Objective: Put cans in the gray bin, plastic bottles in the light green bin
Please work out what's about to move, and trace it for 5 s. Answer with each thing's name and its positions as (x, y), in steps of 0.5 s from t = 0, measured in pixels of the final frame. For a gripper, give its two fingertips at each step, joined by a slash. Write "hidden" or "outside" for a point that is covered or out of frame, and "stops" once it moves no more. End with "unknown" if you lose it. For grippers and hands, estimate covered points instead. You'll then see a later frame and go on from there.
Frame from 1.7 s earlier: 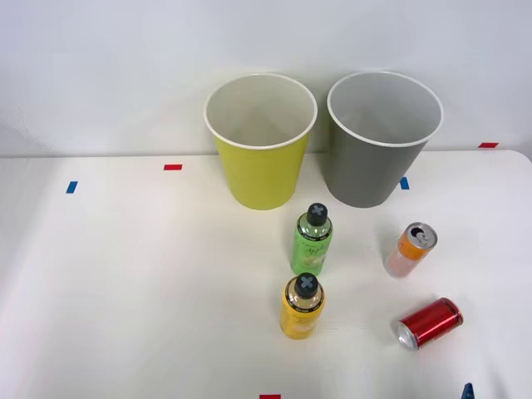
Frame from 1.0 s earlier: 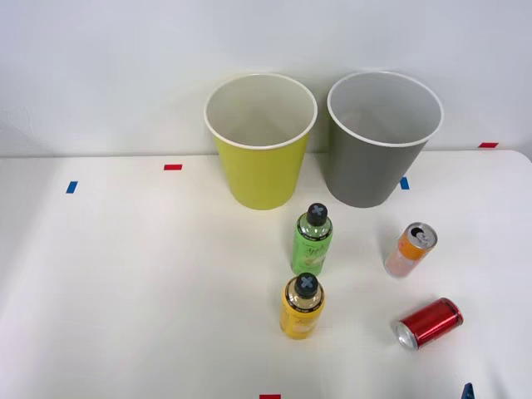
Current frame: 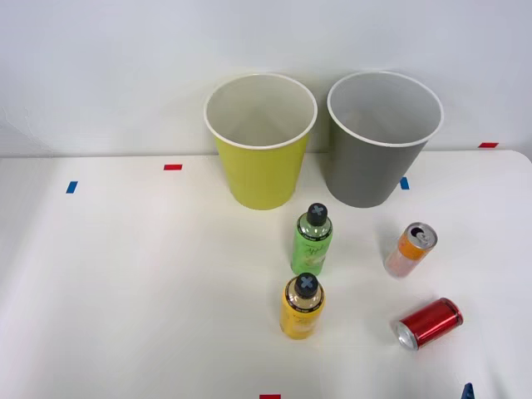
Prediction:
robot's right gripper: (473, 390)/outside (472, 390)/outside (460, 370)/outside (449, 337)/(520, 350) (454, 333)/(521, 352) (467, 338)/outside (445, 326)/(511, 360) (436, 313)/(496, 355) (426, 297)/(469, 348) (425, 299)/(469, 351) (419, 301)/(462, 351)

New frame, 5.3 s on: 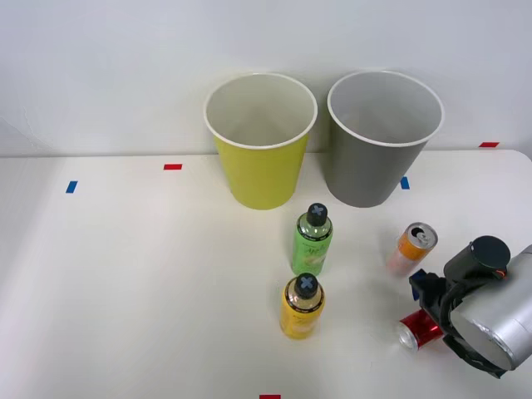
red soda can: (429, 323) (429, 323) (436, 331) (437, 331) (456, 319) (473, 292) (451, 221) (423, 133) (420, 69) (418, 50) (398, 72)
robot's right gripper: (419, 301)/(462, 350) (423, 304)/(466, 353) (433, 319)/(454, 341) (440, 322)/(441, 324) (456, 301)/(458, 302) (475, 272)/(477, 272) (450, 194)/(452, 194) (423, 102)/(425, 102) (423, 31)/(425, 32) (423, 24)/(424, 25) (405, 24)/(426, 28)

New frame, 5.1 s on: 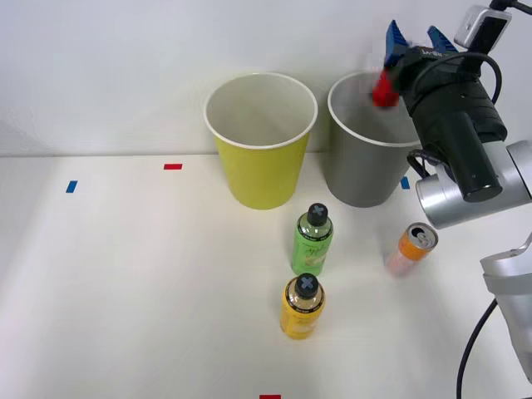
robot's right gripper: (397, 24)/(430, 29) (384, 23)/(442, 30) (417, 44)/(479, 47) (468, 122)/outside (516, 203)/outside outside outside (524, 316)/outside (482, 328)/outside (452, 339)/(523, 345) (446, 353)/(523, 356)

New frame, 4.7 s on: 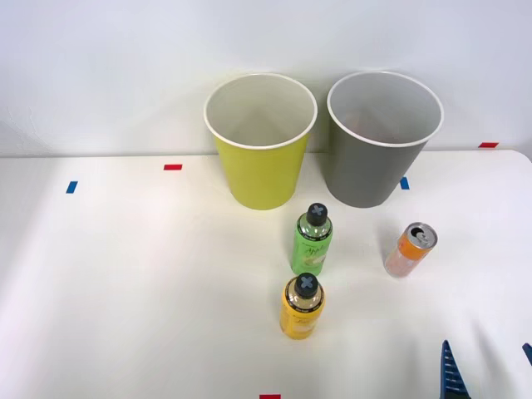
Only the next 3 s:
robot's right gripper: (450, 346)/(524, 349) (439, 359)/(516, 361) (404, 374)/(476, 372) (401, 385)/(473, 385) stops

